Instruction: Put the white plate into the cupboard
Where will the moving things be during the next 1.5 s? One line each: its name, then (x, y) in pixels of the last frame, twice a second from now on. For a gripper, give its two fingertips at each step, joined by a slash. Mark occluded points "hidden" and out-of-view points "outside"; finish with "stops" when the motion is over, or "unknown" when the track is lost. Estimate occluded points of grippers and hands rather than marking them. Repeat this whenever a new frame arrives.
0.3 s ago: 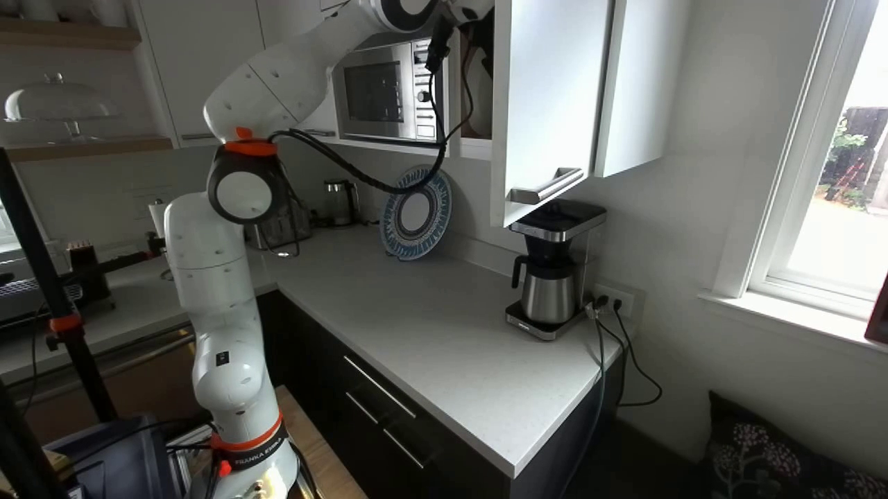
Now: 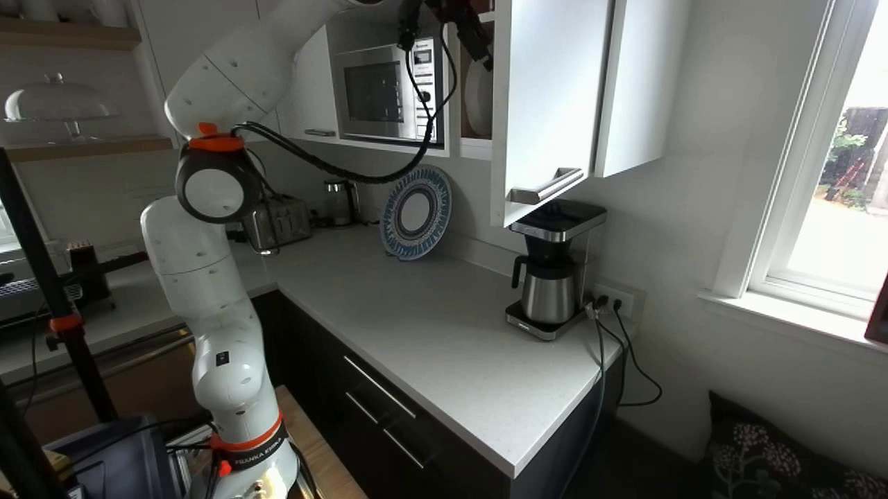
gripper: (495, 67)/(489, 46) (461, 50)/(449, 37) (425, 46)/(410, 38) (404, 42)/(389, 37)

